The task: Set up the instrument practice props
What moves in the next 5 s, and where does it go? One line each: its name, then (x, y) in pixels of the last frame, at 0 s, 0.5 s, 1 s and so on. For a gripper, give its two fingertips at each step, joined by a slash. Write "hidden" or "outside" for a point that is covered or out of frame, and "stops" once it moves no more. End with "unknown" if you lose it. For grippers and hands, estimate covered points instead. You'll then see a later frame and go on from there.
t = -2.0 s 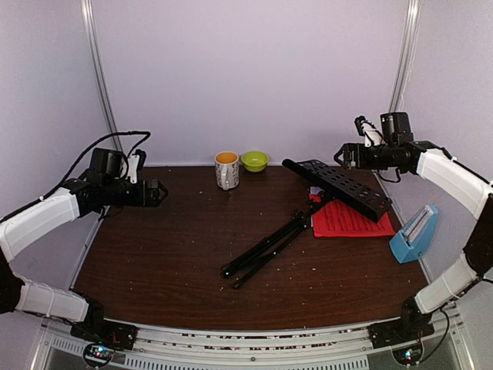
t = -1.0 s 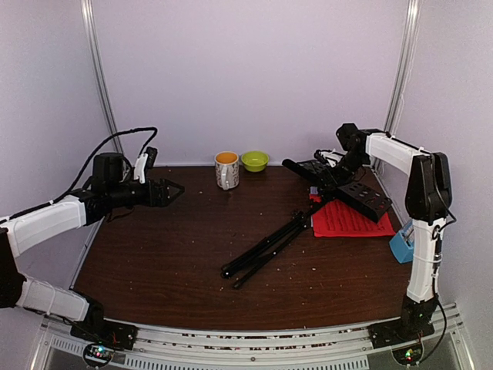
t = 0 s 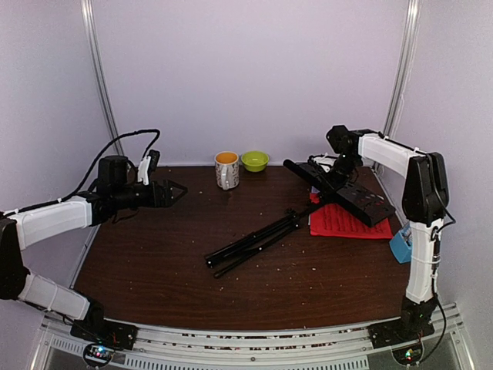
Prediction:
black music stand: (311, 210) (314, 175) (304, 127) (281, 120) (265, 117) (260, 120) (259, 118) (258, 116) stops
left gripper: (188, 190)/(183, 188) (183, 186)/(179, 184) (195, 200)/(191, 198) (217, 212)/(214, 209) (235, 215)/(232, 211) (242, 213)/(239, 207) (241, 215)/(239, 209) (236, 215)/(235, 209) (235, 211)/(233, 206) (239, 208)/(236, 202) (240, 217)/(237, 212)
right gripper: (321, 186)/(326, 191) (318, 151)/(322, 157) (313, 128)/(316, 134) (302, 124)/(304, 134) (292, 123)/(293, 135) (285, 126)/(285, 138) (280, 127)/(281, 140) stops

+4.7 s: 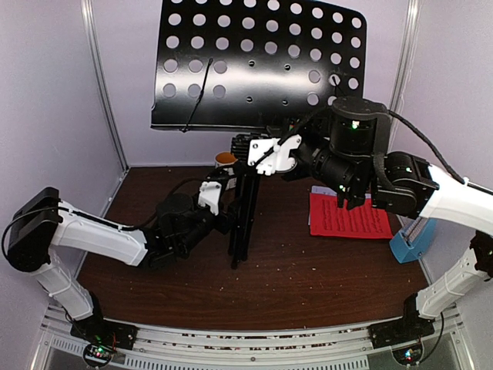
black music stand: (257, 115) (260, 112) (261, 110) (258, 111) (242, 113) (241, 114) (240, 117) (238, 120) stops
left gripper: (240, 208)/(237, 202) (240, 225)/(236, 221) (230, 217)/(226, 213) (230, 211)/(226, 208) (229, 217)/(225, 213) (227, 218)/(223, 214) (229, 218)/(224, 213) (229, 220)/(222, 213) (224, 222)/(215, 218) (219, 229)/(211, 229) (223, 235)/(214, 235)
right gripper: (279, 127)/(280, 140) (280, 126)/(281, 138) (280, 119)/(281, 131) (275, 118)/(275, 130) (254, 115)/(257, 139) (252, 96)/(258, 159) (268, 82)/(261, 156) (289, 84)/(274, 154) (304, 118)/(282, 172) (299, 186)/(284, 218) (279, 191)/(268, 212)

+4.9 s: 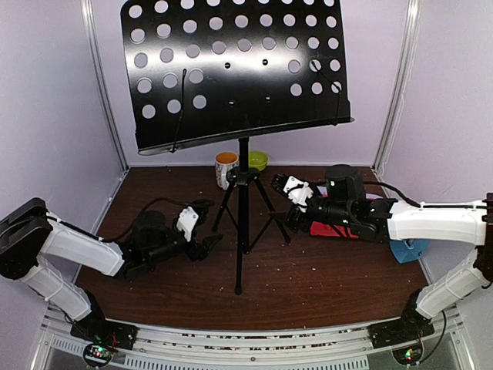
black music stand: (238, 120) (238, 120) (239, 120) (240, 119) (240, 119) (244, 117) (250, 110) (244, 106) stops
left gripper: (223, 236)/(215, 236) (217, 226)/(210, 225) (224, 219)/(218, 214) (223, 217)/(219, 214) (221, 217)/(219, 214) (221, 211)/(219, 209) (222, 199)/(220, 197) (222, 192)/(217, 188) (214, 190)/(207, 186) (210, 200)/(201, 199) (240, 234)/(232, 229)
right gripper: (280, 191)/(269, 214) (267, 190)/(260, 205) (263, 193)/(257, 204) (263, 195)/(258, 201) (262, 196)/(259, 200) (264, 193)/(260, 198) (266, 185)/(263, 190) (263, 179)/(259, 184) (263, 179)/(258, 189) (269, 186)/(261, 202) (276, 194)/(271, 207)

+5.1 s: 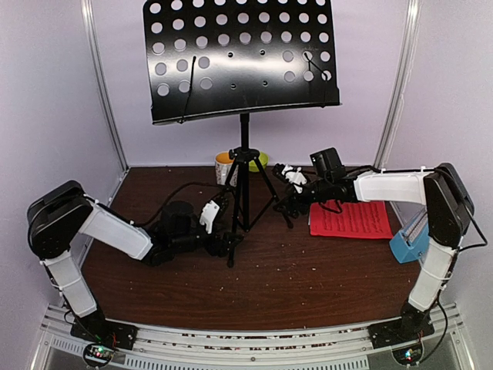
black music stand: (243, 104) (242, 104) (240, 105) (243, 106) (240, 106) (231, 102) (220, 98) (218, 95) (216, 95) stops
left gripper: (244, 238)/(236, 233) (237, 239)/(233, 235) (236, 235)/(231, 232) (228, 241)/(224, 238) (223, 241)/(219, 238) (221, 232)/(217, 228) (217, 220)/(212, 216) (216, 215)/(212, 212) (215, 219)/(210, 215) (212, 226)/(206, 222) (208, 234)/(202, 229)
right gripper: (277, 195)/(273, 208) (277, 200)/(276, 206) (277, 203)/(276, 208) (282, 212)/(280, 217) (283, 213)/(281, 217) (276, 201)/(274, 205) (268, 188)/(265, 192) (265, 183)/(262, 188) (261, 179)/(258, 185) (257, 174)/(252, 182) (252, 169)/(246, 180)

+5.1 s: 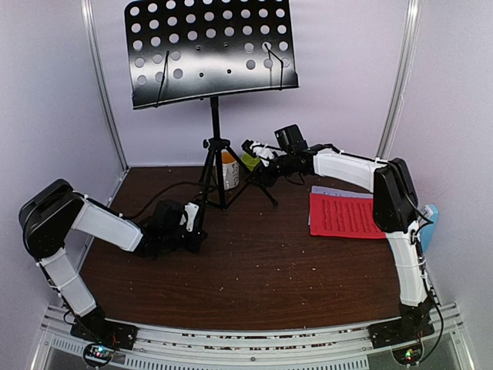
black music stand: (213, 96) (221, 98) (236, 101) (245, 104) stops
left gripper: (208, 235)/(202, 230) (206, 240)/(200, 235) (210, 248)/(204, 244) (214, 252)/(208, 247) (209, 239)/(200, 236) (194, 222)/(185, 221) (186, 215)/(178, 215) (183, 211)/(175, 211) (181, 208)/(173, 209) (181, 209)/(173, 209) (187, 213)/(178, 213)
right gripper: (251, 169)/(245, 180) (256, 178)/(252, 187) (268, 190)/(265, 197) (286, 191)/(279, 200) (307, 192)/(302, 199) (328, 202)/(325, 207) (335, 219)/(338, 229) (339, 227)/(342, 235) (342, 229)/(343, 233) (342, 214)/(343, 217) (341, 208)/(341, 211)

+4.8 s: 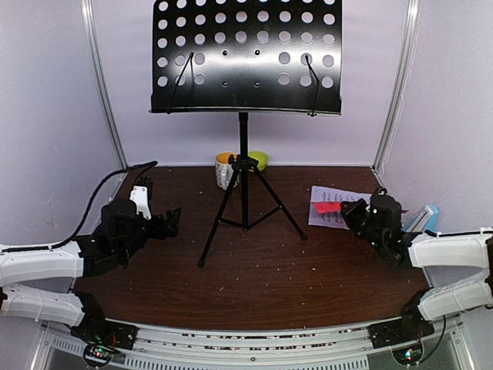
red sheet of music: (356, 209) (345, 220) (308, 265) (307, 249) (293, 224) (275, 226) (262, 223) (233, 215) (219, 265) (231, 281) (236, 288)
left gripper: (181, 208)/(173, 209) (193, 218)/(184, 218) (214, 239)/(203, 237) (230, 263)/(217, 261) (239, 227)/(220, 214) (251, 203)/(246, 202) (246, 201)/(243, 200) (242, 208)/(239, 206) (219, 267)/(216, 264) (205, 277)/(202, 273) (208, 271)/(205, 268)
right gripper: (341, 203)/(342, 207) (340, 214)/(340, 217) (324, 253)/(324, 255) (318, 228)/(318, 231) (317, 212)/(316, 215) (303, 217)/(300, 220) (310, 223)/(292, 232) (305, 247)/(301, 282) (308, 236)/(301, 282) (291, 236)/(283, 282) (260, 257)/(253, 287)

